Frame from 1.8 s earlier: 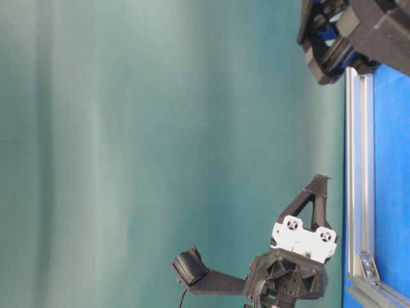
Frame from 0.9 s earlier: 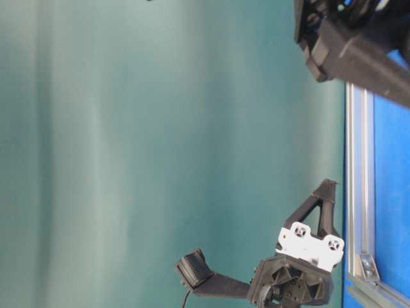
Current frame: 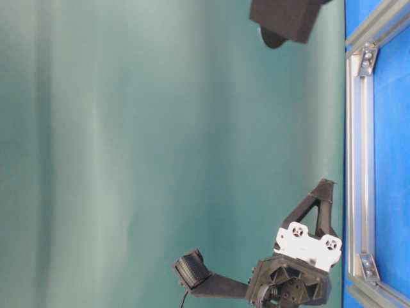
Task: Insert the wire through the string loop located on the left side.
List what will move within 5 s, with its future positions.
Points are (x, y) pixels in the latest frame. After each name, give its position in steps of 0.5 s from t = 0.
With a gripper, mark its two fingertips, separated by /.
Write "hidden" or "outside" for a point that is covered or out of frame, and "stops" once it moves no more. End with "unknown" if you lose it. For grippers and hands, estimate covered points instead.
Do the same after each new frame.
black USB wire: hidden hidden hidden hidden hidden hidden hidden hidden hidden (387, 154) (394, 199)
right gripper: outside outside outside outside outside outside outside outside outside (386, 151)/(378, 158) (394, 187)/(387, 193)

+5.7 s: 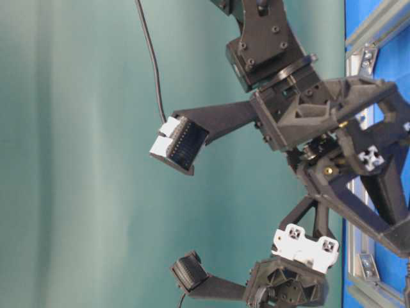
left gripper: (331, 184)/(325, 182) (331, 184)/(325, 182) (331, 184)/(325, 182) (331, 184)/(325, 182) (331, 184)/(325, 182) (331, 184)/(325, 182) (326, 199)/(320, 197) outside outside outside outside

